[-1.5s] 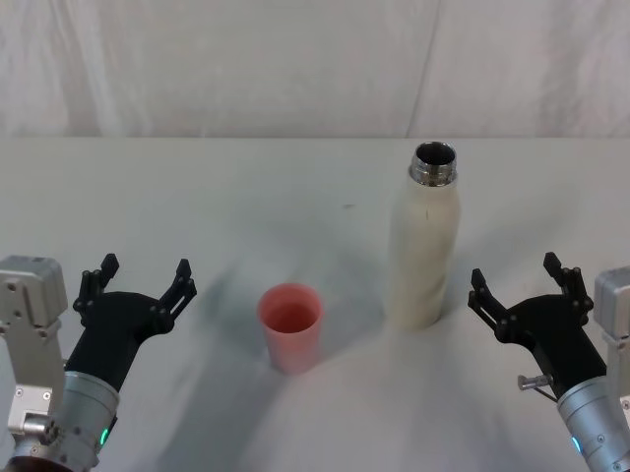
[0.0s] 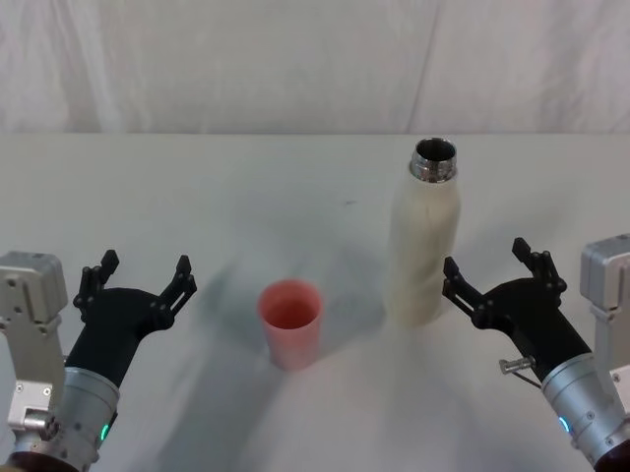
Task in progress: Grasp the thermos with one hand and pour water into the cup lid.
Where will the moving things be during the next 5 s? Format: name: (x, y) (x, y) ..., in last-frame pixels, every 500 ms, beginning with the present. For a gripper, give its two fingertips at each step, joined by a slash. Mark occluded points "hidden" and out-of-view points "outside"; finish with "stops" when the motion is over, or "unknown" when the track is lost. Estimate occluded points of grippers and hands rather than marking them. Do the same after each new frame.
cream thermos bottle: (423, 239) (423, 238) (422, 237) (419, 235) (416, 236) (413, 234) (409, 232) (406, 232) (403, 231) (404, 231) (416, 214)
robot's right gripper: (445, 256)/(510, 239) (426, 255)/(490, 236) (411, 248)/(473, 230) (401, 244)/(463, 225) (392, 244)/(453, 225) (382, 242)/(442, 224) (373, 241)/(432, 223) (366, 240)/(424, 222) (363, 240)/(421, 221) (365, 237)/(421, 219) (377, 216)/(435, 198)

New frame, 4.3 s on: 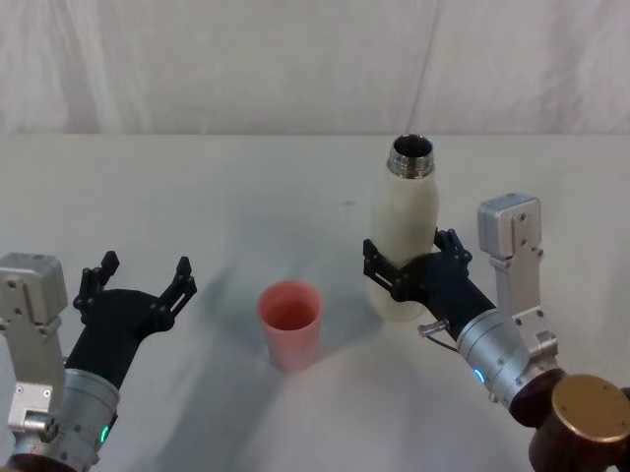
cream thermos bottle: (404, 232) (410, 222) (425, 210) (433, 211) (434, 208) (434, 208) (434, 208) (439, 216) (440, 224) (435, 225) (431, 227)
robot's right gripper: (364, 239)/(420, 221) (370, 225)/(427, 206) (384, 215)/(442, 196) (392, 220)/(451, 201) (392, 219)/(450, 200) (391, 219)/(450, 199) (391, 219)/(450, 199) (402, 224)/(462, 201) (397, 243)/(454, 209) (396, 241)/(451, 198) (397, 248)/(443, 198)

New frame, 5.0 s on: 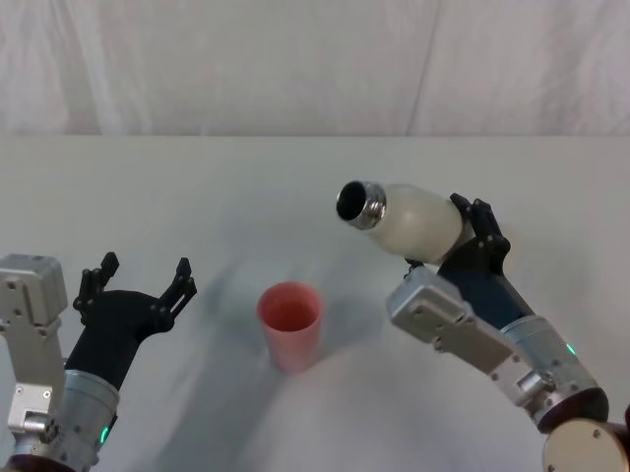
cream thermos bottle: (431, 227) (426, 235) (423, 241) (420, 246) (418, 250) (417, 251) (415, 248) stops
robot's right gripper: (397, 248)/(443, 198) (398, 258)/(432, 207) (396, 267)/(421, 218) (394, 270)/(414, 221) (394, 271)/(411, 223) (393, 268)/(407, 221) stops

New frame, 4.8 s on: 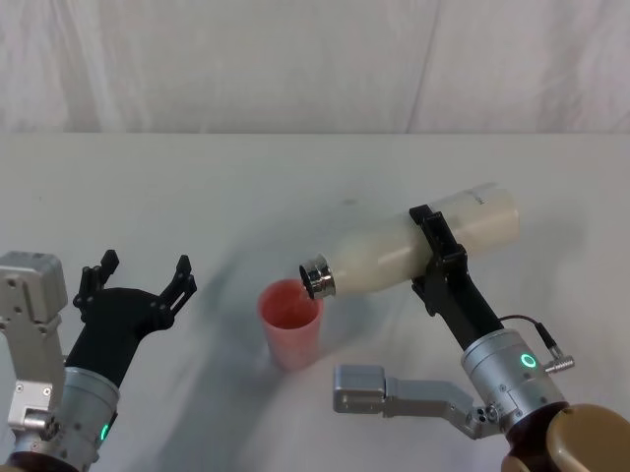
cream thermos bottle: (414, 242) (411, 251) (409, 255) (412, 249) (418, 241) (426, 236) (430, 230) (420, 219) (409, 214) (402, 212) (396, 211)
robot's right gripper: (395, 265)/(403, 219) (392, 270)/(404, 223) (385, 275)/(408, 224) (383, 267)/(425, 218) (381, 262)/(435, 219) (387, 253)/(445, 223) (392, 240)/(450, 221) (381, 226)/(436, 210) (363, 212)/(418, 196) (359, 212)/(413, 196) (357, 215)/(410, 199)

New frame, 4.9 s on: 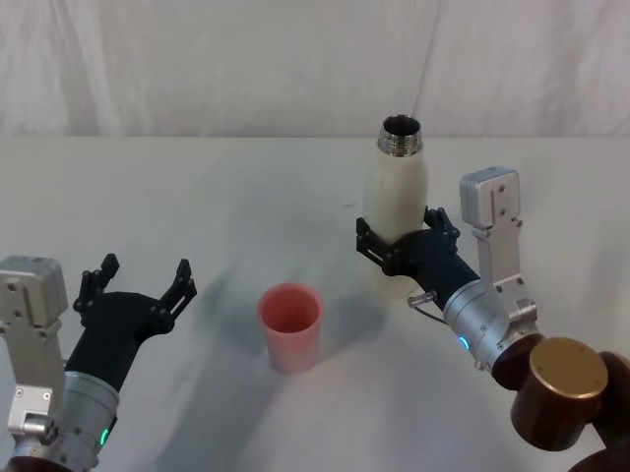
robot's right gripper: (357, 215)/(410, 199) (356, 220)/(412, 203) (363, 224)/(419, 206) (380, 232)/(438, 213) (395, 247)/(456, 227) (410, 261)/(473, 240) (420, 266)/(484, 247) (425, 258)/(490, 240) (433, 259)/(497, 242) stops

